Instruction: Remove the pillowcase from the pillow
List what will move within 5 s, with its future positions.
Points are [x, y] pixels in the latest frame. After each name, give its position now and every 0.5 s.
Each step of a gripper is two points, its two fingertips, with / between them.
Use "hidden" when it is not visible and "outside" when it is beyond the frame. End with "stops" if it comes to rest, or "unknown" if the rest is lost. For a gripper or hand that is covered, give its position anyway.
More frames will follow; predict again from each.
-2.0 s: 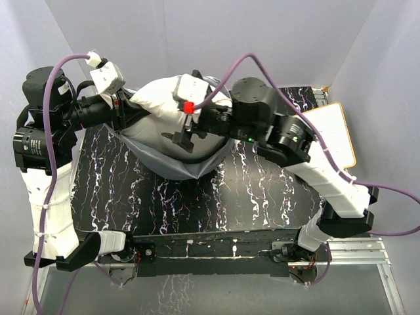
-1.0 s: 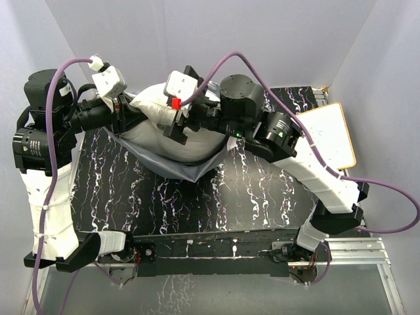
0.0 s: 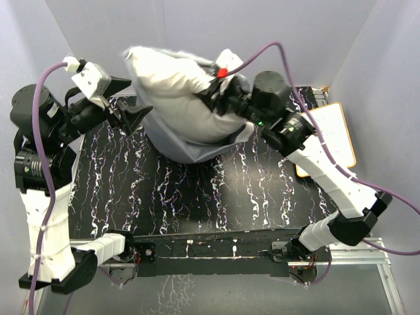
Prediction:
white pillow: [190, 107] [194, 108] [193, 109] [192, 111] [196, 115] [205, 109] [248, 66] [205, 84] [159, 118] [150, 115] [195, 80]
grey pillowcase: [188, 118] [192, 119] [192, 121] [192, 127] [197, 148] [206, 149] [244, 98] [203, 124] [156, 149] [146, 156] [188, 132]
robot's left gripper: [132, 81]/[152, 104] [136, 82]/[157, 101] [142, 81]/[147, 84] [128, 84]/[129, 85] [145, 115]/[147, 116] [130, 122]/[154, 135] [137, 151]/[158, 163] [147, 138]/[165, 152] [149, 95]/[166, 124] [155, 111]/[167, 131] [151, 135]/[169, 152]
robot's right gripper: [193, 93]/[196, 88] [198, 97]/[200, 93] [197, 99]/[199, 94] [197, 105]/[199, 100] [207, 87]/[209, 83] [207, 60]/[210, 58] [275, 31]/[277, 31] [244, 27]/[245, 25] [159, 60]/[162, 58] [156, 57]/[160, 56] [205, 28]/[207, 27]

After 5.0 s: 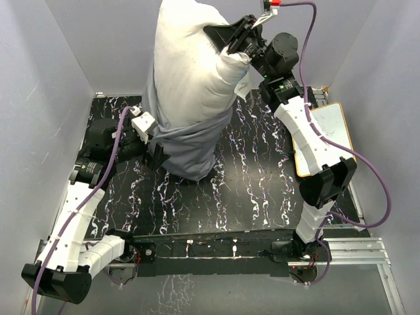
white pillow: [194, 81] [222, 69] [232, 71] [238, 77] [241, 77] [262, 66] [272, 61] [282, 61] [289, 67] [316, 84] [298, 82]
grey pillowcase: [187, 133] [208, 118] [207, 126] [216, 136] [217, 140] [218, 125] [216, 125] [214, 130] [196, 113] [241, 133] [248, 130]
robot's left gripper: [153, 137]/[170, 154] [132, 147]/[155, 156] [141, 148]/[160, 160] [161, 158]/[170, 169] [167, 168]/[168, 168] [156, 142]/[157, 142] [148, 144]/[149, 145] [140, 137]/[141, 137] [100, 105]/[101, 105] [65, 101]/[69, 101] [110, 105]/[134, 111]
robot's right gripper: [205, 29]/[207, 28] [249, 5]/[249, 4] [279, 0]/outside [288, 2]/outside outside outside outside outside [370, 11]/[374, 15] [373, 30]/[377, 34] [335, 28]/[337, 30]

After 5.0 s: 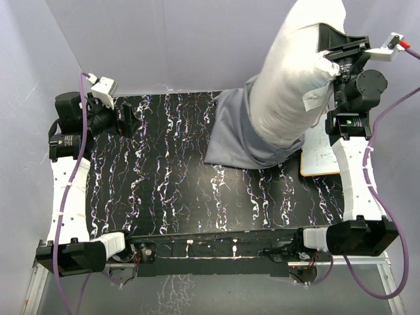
white pillow: [297, 81] [255, 70] [246, 79] [236, 88] [217, 90] [185, 116] [188, 154] [198, 156] [198, 154] [192, 145] [182, 138]
grey pillowcase: [248, 130] [192, 143] [185, 151] [182, 159] [184, 158] [185, 155] [165, 154] [163, 154] [162, 152] [159, 144] [151, 140]
robot's left gripper: [119, 114]/[142, 121] [138, 122]/[156, 133] [143, 131]/[160, 141] [146, 130]/[164, 138] [110, 105]/[136, 105] [102, 103]/[129, 103] [111, 112]/[137, 113] [140, 147]/[161, 149] [135, 145]/[157, 147] [131, 137]/[153, 138] [121, 139]/[143, 137]
robot's right gripper: [322, 24]/[323, 27] [306, 4]/[304, 6] [304, 7]/[301, 5] [303, 3]/[301, 1] [211, 14]/[211, 13] [244, 78]/[245, 80] [251, 131]/[266, 140] [288, 139]/[309, 152] [297, 158]/[319, 172] [296, 159]/[317, 171] [293, 153]/[314, 163]

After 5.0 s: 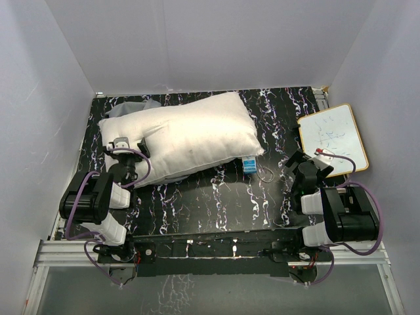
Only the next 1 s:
robot's right gripper: [297, 155]/[317, 166] [273, 155]/[295, 156] [272, 155]/[294, 155]

